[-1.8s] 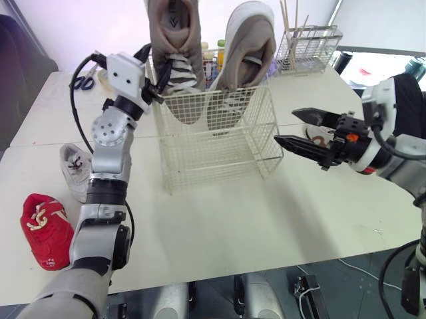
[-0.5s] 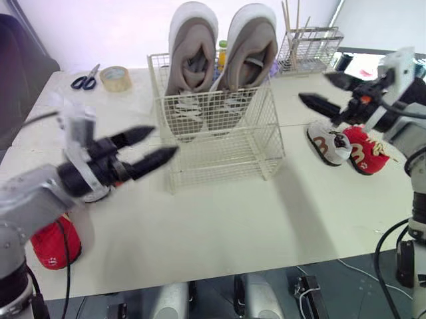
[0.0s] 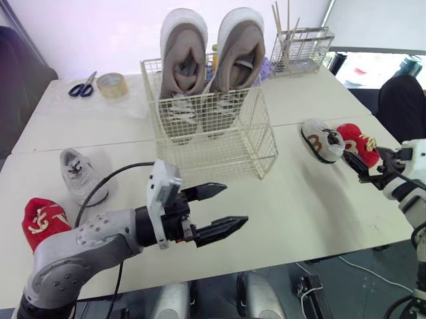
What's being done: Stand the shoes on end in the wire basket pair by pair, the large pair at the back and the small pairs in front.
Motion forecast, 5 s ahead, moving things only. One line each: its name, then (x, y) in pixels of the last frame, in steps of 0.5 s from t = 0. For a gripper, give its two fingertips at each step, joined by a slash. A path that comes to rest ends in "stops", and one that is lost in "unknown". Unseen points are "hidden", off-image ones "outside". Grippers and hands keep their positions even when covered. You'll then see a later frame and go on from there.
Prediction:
large taupe sneaker: (182, 76) (186, 77) (183, 77) (181, 77) (178, 75) (174, 73) (171, 70) (172, 71) (172, 71) (175, 72) (176, 72)
small white sneaker: (322, 141) (324, 142) (322, 140) (319, 138) (286, 150) (252, 161) (218, 173) (218, 176) (208, 135) (207, 108) (210, 112)
small white sneaker: (84, 177) (87, 177) (84, 178) (81, 180) (79, 181) (77, 182) (75, 183) (75, 182) stops
left gripper: (228, 187)/(249, 218) (224, 193)/(244, 227) (207, 189)/(228, 222) (190, 185)/(211, 217) (189, 178)/(203, 208) (188, 171)/(194, 199) (187, 163)/(186, 189) (188, 175)/(193, 193) (186, 156)/(195, 164) (192, 140)/(202, 144) (195, 139)/(206, 147)
right gripper: (372, 146)/(342, 151) (354, 154)/(328, 158) (343, 147)/(320, 152) (332, 140)/(313, 146) (307, 146)/(281, 145) (282, 152)/(250, 144) (256, 158)/(218, 144) (257, 158)/(219, 142) (255, 119)/(244, 118) (241, 105)/(240, 113) (232, 112)/(227, 118)

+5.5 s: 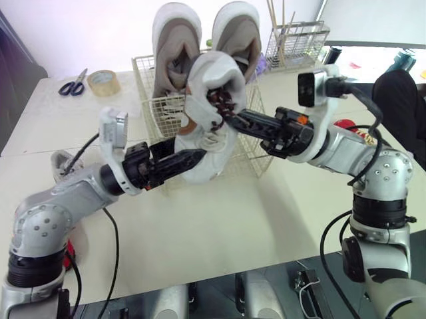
small white sneaker: (210, 117) (243, 55) (240, 80) (232, 108) (228, 110) (228, 112) (228, 112) (224, 111) (224, 111) (226, 112) (229, 110)
small white sneaker: (76, 180) (76, 181) (75, 182) (75, 183) (75, 183) (75, 183) (72, 182) (67, 185) (68, 184) (68, 180) (28, 126)
left gripper: (193, 138)/(207, 152) (152, 139)/(168, 165) (148, 142)/(163, 167) (144, 138)/(160, 161) (142, 138)/(160, 159) (144, 137)/(162, 158) (64, 158)/(72, 165) (41, 172)/(45, 173) (58, 176)/(62, 180) (64, 177)/(67, 179) (24, 125)/(29, 130)
right gripper: (228, 112)/(224, 117) (263, 48)/(258, 55) (251, 74)/(247, 82) (240, 100)/(237, 108) (250, 88)/(244, 112) (266, 88)/(257, 111) (229, 128)/(233, 162) (214, 148)/(222, 187) (225, 147)/(229, 186) (232, 144)/(233, 183) (240, 133)/(238, 169)

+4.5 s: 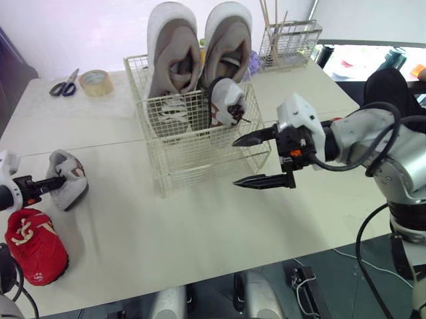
large taupe sneaker: (172, 72) (174, 70) (175, 72) (178, 72) (180, 73) (180, 73) (180, 73) (180, 73) (179, 75) (178, 77) (179, 79)
small white sneaker: (68, 180) (28, 126) (88, 66) (169, 90) (176, 94) (179, 101) (179, 109) (178, 118) (177, 121) stops
left gripper: (64, 177)/(67, 179) (24, 125)/(29, 130) (67, 60)/(80, 66) (146, 86)/(162, 98) (155, 86)/(167, 102) (153, 96)/(167, 112) (143, 111)/(163, 125) (133, 126)/(159, 138) (165, 147)/(190, 168) (208, 169)/(231, 202) (235, 184)/(263, 217)
right gripper: (232, 144)/(233, 183) (240, 133)/(238, 169) (260, 104)/(257, 136) (278, 111)/(274, 141) (283, 120)/(275, 147) (283, 124)/(273, 150) (278, 126)/(269, 151) (274, 127)/(265, 152) (321, 134)/(304, 152) (380, 143)/(353, 152) (396, 155)/(366, 157)

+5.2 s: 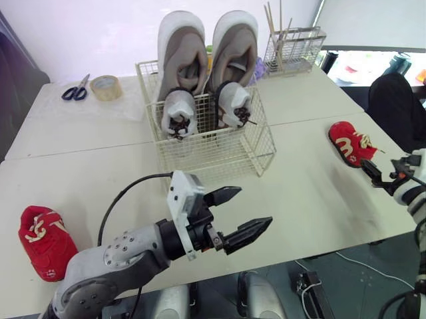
large taupe sneaker: (180, 79) (180, 79) (179, 79) (167, 77) (162, 75) (165, 72) (168, 71) (172, 71) (174, 72) stops
small white sneaker: (233, 116) (233, 116) (232, 116) (224, 114) (220, 113) (223, 112) (225, 111) (228, 112) (229, 112) stops
small white sneaker: (179, 122) (179, 122) (178, 122) (168, 123) (164, 123) (167, 121) (169, 121) (172, 120) (173, 121) stops
small red sneaker: (352, 144) (352, 144) (348, 143) hidden hidden (209, 169) (207, 182) (210, 167) (206, 131) (202, 121) (202, 120)
left gripper: (242, 189)/(273, 218) (242, 191)/(274, 222) (227, 183)/(256, 211) (181, 166)/(201, 189) (157, 158)/(171, 182) (155, 164)/(164, 192) (184, 181)/(191, 205) (188, 177)/(197, 186) (187, 154)/(196, 158) (188, 148)/(197, 150) (187, 146)/(196, 149)
right gripper: (390, 160)/(361, 160) (371, 149)/(343, 152) (364, 147)/(346, 152) outside outside (257, 139)/(216, 124) (252, 146)/(210, 129) (255, 128)/(235, 88) (234, 111)/(232, 111) (224, 105)/(228, 112) (226, 102)/(232, 104)

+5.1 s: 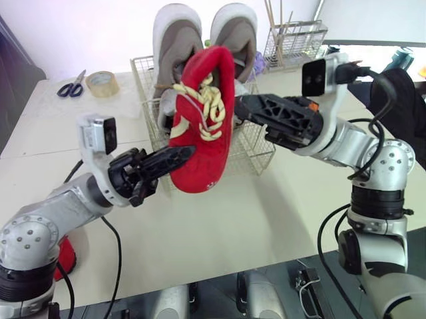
large taupe sneaker: (177, 72) (177, 72) (177, 72) (171, 72) (169, 72) (168, 72) (168, 72) (170, 72) (171, 72) (176, 72) (181, 72)
small white sneaker: (232, 112) (232, 112) (232, 112) (227, 112) (225, 111) (224, 110) (225, 110) (226, 110) (228, 110) (235, 111) (242, 112)
small red sneaker: (202, 120) (217, 138) (263, 84) (255, 108) (237, 134) (218, 144) (211, 148) (212, 148) (213, 148) (224, 145) (235, 143)
left gripper: (187, 146)/(196, 148) (197, 154)/(208, 159) (173, 158)/(188, 179) (172, 166)/(186, 191) (167, 165)/(181, 187) (164, 167)/(179, 188) (163, 166)/(178, 186) (162, 163)/(179, 182) (161, 160)/(179, 177) (166, 158)/(184, 174) (171, 156)/(188, 171)
right gripper: (226, 102)/(233, 103) (236, 107)/(232, 115) (284, 62)/(278, 74) (272, 92)/(267, 101) (255, 110)/(253, 127) (253, 107)/(251, 132) (244, 112)/(242, 136) (231, 122)/(228, 140) (217, 132)/(214, 144) (233, 132)/(228, 141) (248, 131)/(242, 138)

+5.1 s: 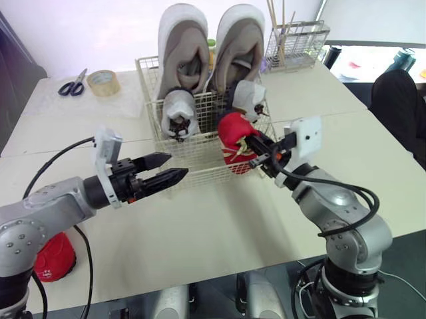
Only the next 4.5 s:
large taupe sneaker: (182, 72) (182, 72) (179, 74) (171, 72) (169, 72) (169, 72) (174, 74) (178, 75) stops
small white sneaker: (244, 112) (242, 114) (242, 115) (235, 114) (234, 114) (234, 114) (238, 115) (241, 116) (247, 117) (247, 118)
small white sneaker: (180, 122) (179, 123) (178, 123) (170, 124) (169, 124) (169, 124) (173, 124) (176, 124) (180, 126) (179, 127)
small red sneaker: (238, 142) (236, 148) (224, 148) (212, 153) (210, 153) (211, 153) (215, 151) (223, 149) (251, 142) (256, 149)
left gripper: (172, 156)/(189, 170) (172, 157)/(188, 171) (146, 140)/(166, 150) (28, 162)/(31, 163) (112, 167)/(124, 182) (180, 166)/(202, 189) (184, 167)/(211, 183) (190, 174)/(218, 184) (199, 175)/(226, 188) (195, 180)/(222, 195)
right gripper: (252, 131)/(245, 138) (266, 132)/(247, 152) (273, 148)/(265, 172) (230, 177)/(250, 221) (236, 148)/(235, 184) (241, 126)/(221, 156) (234, 131)/(221, 150) (234, 134)/(229, 144) (267, 134)/(260, 140) (286, 143)/(266, 159)

